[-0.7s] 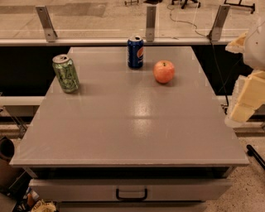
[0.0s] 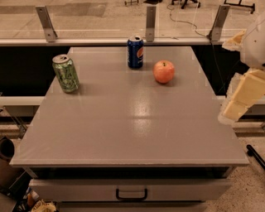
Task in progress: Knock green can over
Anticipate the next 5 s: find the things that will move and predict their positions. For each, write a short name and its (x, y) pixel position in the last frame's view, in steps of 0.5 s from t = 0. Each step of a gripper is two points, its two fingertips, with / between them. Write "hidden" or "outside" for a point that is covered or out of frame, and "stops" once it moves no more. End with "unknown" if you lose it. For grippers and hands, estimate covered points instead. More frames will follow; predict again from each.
robot gripper: (222, 121)/(224, 46) (184, 113)/(198, 45) (145, 104)/(168, 45) (114, 96)/(142, 43) (102, 91)/(133, 40) (90, 88)/(123, 40) (80, 88)/(112, 45) (70, 88)/(102, 49) (60, 88)/(94, 52) (52, 87)/(85, 53) (49, 81)/(74, 56)

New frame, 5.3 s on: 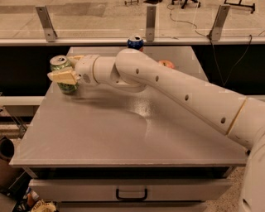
green can: (64, 75) (63, 75) (63, 75) (64, 74) (65, 72) (73, 70) (80, 69) (80, 74) (76, 78) (71, 82) (71, 82)
robot gripper: (49, 76)/(64, 59) (48, 75)/(62, 61) (48, 74)/(60, 62) (49, 73)/(61, 61) (50, 72)/(62, 60) (58, 72)/(67, 59) (65, 72)/(72, 60) (66, 78)/(73, 66) (63, 86)/(69, 73) (60, 91)/(66, 78) (59, 92)/(65, 79)

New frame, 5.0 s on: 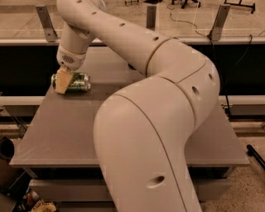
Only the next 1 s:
robot gripper: (59, 92)/(65, 79) (58, 94)/(67, 76) (55, 99)/(72, 65)

